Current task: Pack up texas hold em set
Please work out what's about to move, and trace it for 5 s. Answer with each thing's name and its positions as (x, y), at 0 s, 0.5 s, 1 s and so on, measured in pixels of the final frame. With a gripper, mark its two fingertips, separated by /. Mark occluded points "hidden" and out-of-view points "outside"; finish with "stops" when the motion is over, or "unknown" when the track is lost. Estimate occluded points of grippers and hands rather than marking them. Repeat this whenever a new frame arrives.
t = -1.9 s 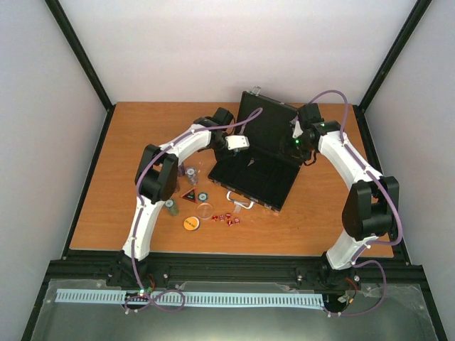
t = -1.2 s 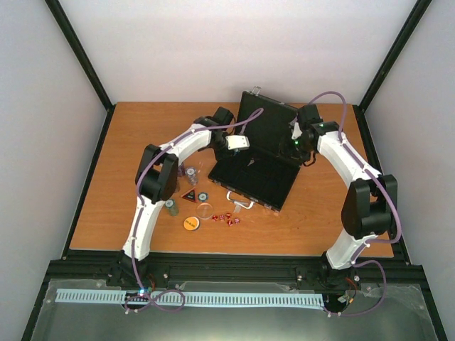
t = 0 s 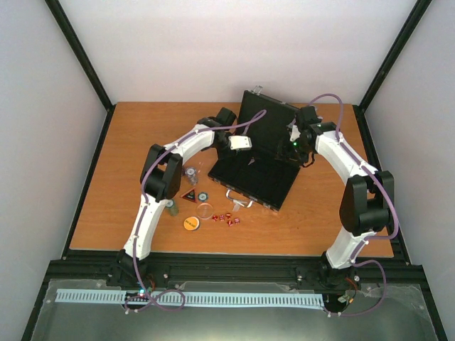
robot's left gripper: (232, 152)/(233, 158) (232, 150)/(233, 158) (231, 146)/(233, 156) (229, 139)/(232, 150) (230, 134)/(233, 146) (230, 135)/(233, 147) (229, 115)/(235, 129) (210, 93)/(230, 111) (184, 104)/(200, 104) (168, 150)/(187, 151) (128, 143)/(153, 139)
robot's right gripper: (276, 157)/(286, 160) (275, 159)/(285, 162) (275, 160)/(285, 163) (275, 162)/(285, 165) (274, 163)/(284, 166) (274, 166)/(284, 169) (270, 165)/(289, 172) (269, 167)/(291, 175) (268, 166)/(290, 174) (248, 177)/(272, 176) (205, 204)/(229, 195)

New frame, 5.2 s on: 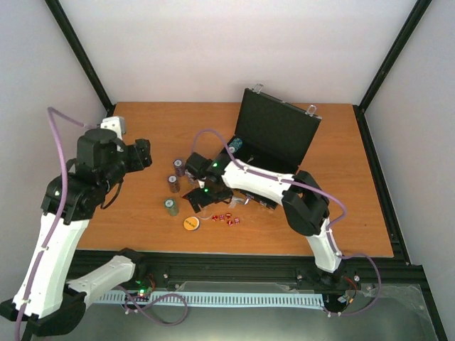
clear round dealer button: (205, 211) (205, 211) (205, 211) (205, 211) (207, 211) (209, 210) (209, 204) (224, 178) (246, 157) (255, 161) (260, 163)
robot's left gripper: (124, 147)/(149, 142) (125, 156)/(149, 152) (126, 159)/(150, 155) (128, 160)/(151, 157) (129, 161)/(153, 158) (130, 161)/(154, 158) (131, 160)/(154, 157) (135, 158)/(158, 155) (141, 156)/(164, 153) (148, 153)/(171, 150) (151, 151)/(174, 149)
robot's right gripper: (195, 209)/(219, 199) (195, 210)/(219, 202) (194, 210)/(217, 204) (197, 210)/(216, 205) (196, 212)/(218, 206) (201, 211)/(216, 207) (200, 204)/(215, 199) (215, 176)/(231, 173) (240, 155)/(255, 153) (250, 156)/(265, 155) (253, 163)/(269, 162)

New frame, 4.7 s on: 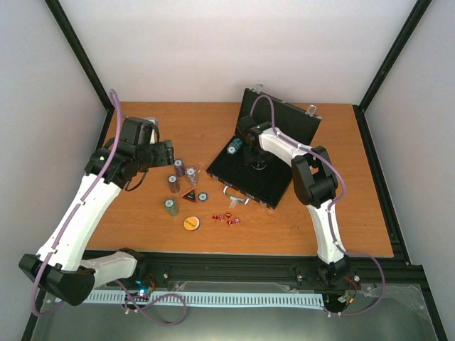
robot's left gripper: (150, 152)/(173, 150) (151, 151)/(174, 149) (151, 151)/(175, 149) (143, 149)/(173, 146) (129, 151)/(160, 148) (125, 153)/(157, 150) stops
robot's right gripper: (252, 162)/(267, 160) (250, 162)/(271, 161) (248, 157)/(272, 155) (205, 185)/(229, 176) (185, 202)/(207, 191) (186, 206)/(204, 191) (182, 202)/(200, 187) (183, 197)/(198, 185) (187, 199)/(200, 188) (186, 199)/(200, 188) (185, 198)/(197, 189)

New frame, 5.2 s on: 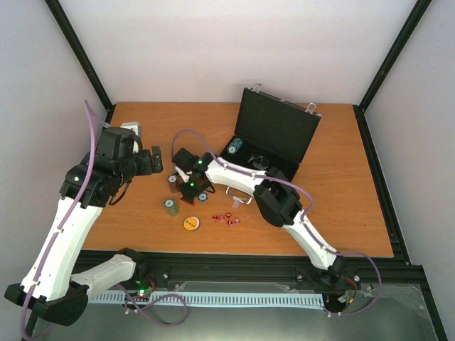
robot's right gripper: (186, 198)/(196, 190) (186, 205)/(201, 190) (183, 206)/(197, 191) (185, 211)/(198, 195) (188, 207)/(198, 195) (190, 205)/(198, 195) (185, 199)/(197, 184) (182, 202)/(198, 184) (185, 206)/(200, 189) (183, 204)/(198, 188) (185, 201)/(195, 191)

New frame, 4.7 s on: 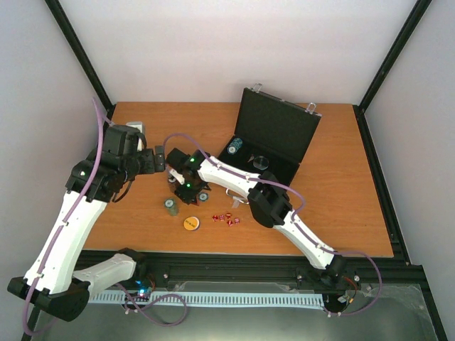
black and red triangular marker: (193, 199) (192, 199) (196, 199) (194, 192) (216, 177) (243, 164) (250, 162) (254, 162) (258, 162) stops
robot's left gripper: (131, 155)/(163, 153) (131, 154)/(163, 153) (132, 154)/(164, 153) (132, 154)/(164, 153) (133, 155)/(165, 153) (135, 155)/(166, 153) (138, 155)/(169, 154) (140, 154)/(171, 154) stops
robot's right gripper: (184, 202)/(196, 190) (185, 201)/(195, 190) (189, 199)/(200, 189) (188, 193)/(199, 182) (207, 177)/(219, 168) (238, 160)/(252, 155) (250, 154)/(264, 151) (249, 155)/(263, 153) (252, 157)/(267, 155) (254, 159)/(268, 157) (249, 158)/(270, 155)

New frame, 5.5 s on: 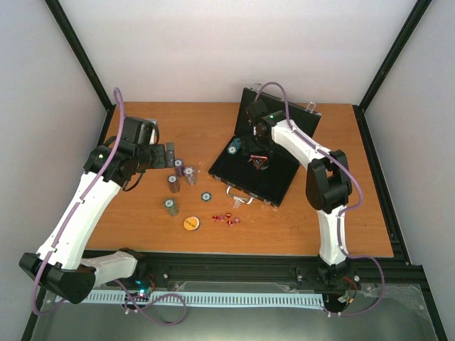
robot's right gripper: (246, 151)/(270, 148) (229, 197)/(249, 186) (238, 224)/(254, 215) (236, 225)/(247, 217) (235, 225)/(245, 219) (236, 222)/(239, 220) (234, 196)/(237, 194) (247, 169)/(250, 168) (247, 167)/(250, 167) (247, 164)/(250, 163) (245, 162)/(248, 162)

